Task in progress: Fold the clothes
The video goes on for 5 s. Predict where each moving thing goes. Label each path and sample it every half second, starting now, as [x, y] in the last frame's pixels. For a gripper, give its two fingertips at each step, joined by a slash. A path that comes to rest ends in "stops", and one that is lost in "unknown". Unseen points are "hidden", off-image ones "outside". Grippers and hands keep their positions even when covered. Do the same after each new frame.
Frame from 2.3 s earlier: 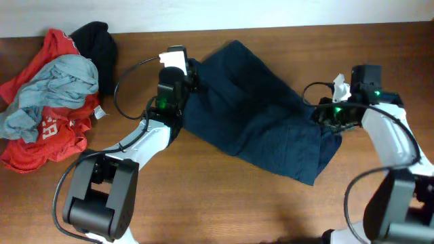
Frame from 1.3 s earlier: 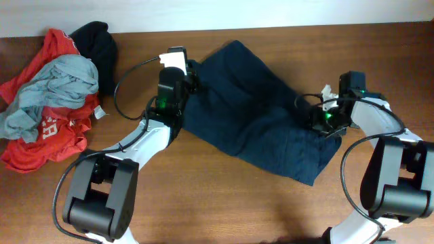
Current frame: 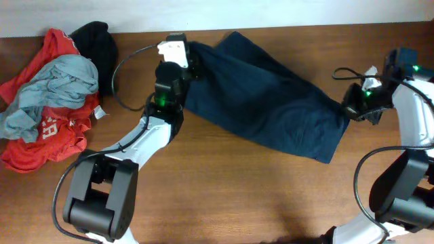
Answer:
navy blue garment: [264, 100] [271, 93] [277, 90] [285, 90] [299, 90] [302, 89] [302, 89] [302, 89] [298, 88] [269, 85] [250, 87]
robot's left gripper: [189, 43]/[189, 43] [202, 22]/[202, 22] [211, 27]/[211, 27] [212, 36]/[216, 36] [191, 33]/[213, 33] [200, 35]/[225, 41] [220, 28]/[247, 42] [238, 51]/[261, 67] [226, 67]/[248, 83] [182, 80]/[208, 83] [175, 104]/[201, 104]
robot's right gripper: [340, 113]/[340, 113] [344, 107]/[345, 108] [357, 99]/[357, 99] [363, 103]/[363, 103] [369, 86]/[394, 105] [350, 75]/[375, 93] [301, 80]/[328, 93] [316, 91]/[341, 108] [314, 94]/[338, 111] [313, 96]/[338, 113] [310, 91]/[334, 105]

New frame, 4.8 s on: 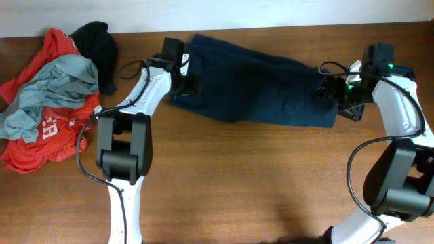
navy blue garment: [250, 85] [250, 90] [250, 90] [250, 90] [250, 90] [250, 90] [250, 90] [251, 90] [253, 91] [249, 92] [241, 93]
robot's left gripper: [175, 94]/[201, 94] [175, 114]/[201, 114] [180, 103]/[193, 102] [188, 84]/[188, 84] [187, 93]/[187, 93] [187, 95]/[187, 95] [189, 95]/[189, 95] [191, 95]/[191, 95] [191, 95]/[191, 95] [196, 96]/[196, 96] [197, 96]/[197, 96]
robot's right gripper: [313, 95]/[337, 111] [308, 94]/[332, 107] [306, 94]/[330, 106] [306, 95]/[330, 107] [305, 96]/[330, 108] [320, 91]/[346, 102] [318, 98]/[342, 108] [313, 93]/[332, 103] [319, 101]/[319, 101] [331, 103]/[331, 103] [301, 88]/[302, 88]

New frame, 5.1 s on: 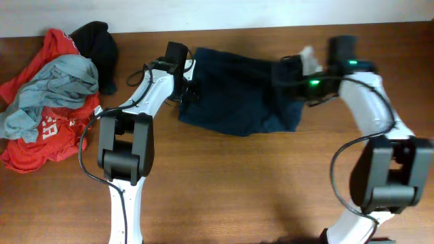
navy blue garment: [239, 93] [227, 93] [220, 94] [220, 93] [215, 91] [205, 90] stops
robot's left gripper: [197, 96]/[197, 96] [197, 95]/[197, 95] [197, 95]/[197, 95] [193, 96]/[194, 96] [173, 82]/[177, 81] [148, 66]/[155, 65] [128, 56]/[136, 54] [166, 63]/[170, 63] [182, 83]/[182, 83] [181, 88]/[181, 88] [183, 98]/[183, 98]
robot's right gripper: [284, 92]/[284, 92] [236, 86]/[237, 86] [213, 85]/[213, 85] [209, 87]/[209, 87] [208, 86]/[208, 86] [176, 88]/[196, 85] [179, 88]/[202, 86] [233, 77]/[255, 84] [225, 89]/[244, 95] [219, 93]/[238, 98] [227, 94]/[228, 94]

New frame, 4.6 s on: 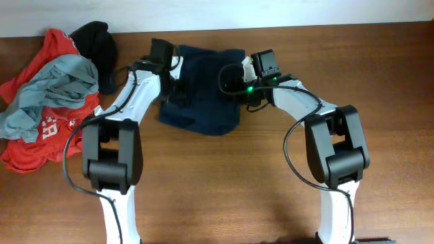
navy blue garment: [202, 89] [205, 89] [276, 78] [362, 91] [375, 98] [383, 92] [385, 94] [391, 106] [391, 106] [389, 102] [387, 98]
robot's left gripper: [182, 93]/[182, 93] [182, 98]/[182, 98] [171, 85]/[171, 85] [181, 84]/[181, 84] [194, 82]/[194, 82] [198, 83]/[198, 83] stops
robot's right gripper: [220, 93]/[236, 98] [229, 93]/[229, 93] [296, 92]/[296, 92] [370, 117]/[370, 117] [383, 125]/[383, 125] [394, 119]/[394, 119] [394, 113]/[394, 134] [432, 119]/[429, 150] [425, 104]/[429, 128] [388, 125]/[389, 125] [375, 109]/[375, 109]

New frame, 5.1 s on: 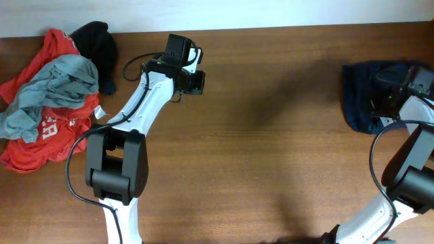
robot's left gripper: [198, 84]/[198, 84] [198, 84]/[198, 84] [189, 65]/[197, 67] [157, 35]/[196, 48] [158, 41]/[196, 54] stops
robot's right gripper: [374, 107]/[374, 107] [389, 94]/[391, 98] [414, 47]/[429, 63] [392, 93]/[428, 103] [367, 146]/[422, 148] [367, 145]/[422, 148] [368, 148]/[431, 140] [322, 142]/[369, 130] [296, 150]/[333, 137] [301, 152]/[336, 145] [301, 152]/[337, 145]

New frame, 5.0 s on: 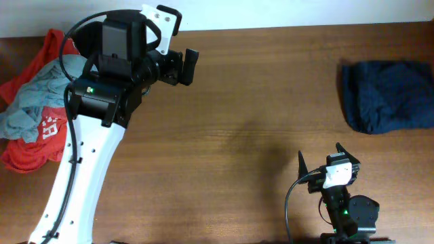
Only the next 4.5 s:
robot's left gripper: [157, 42]/[196, 54] [144, 66]/[183, 77] [129, 109]/[167, 117] [117, 147]/[155, 152] [118, 154]/[155, 158] stops

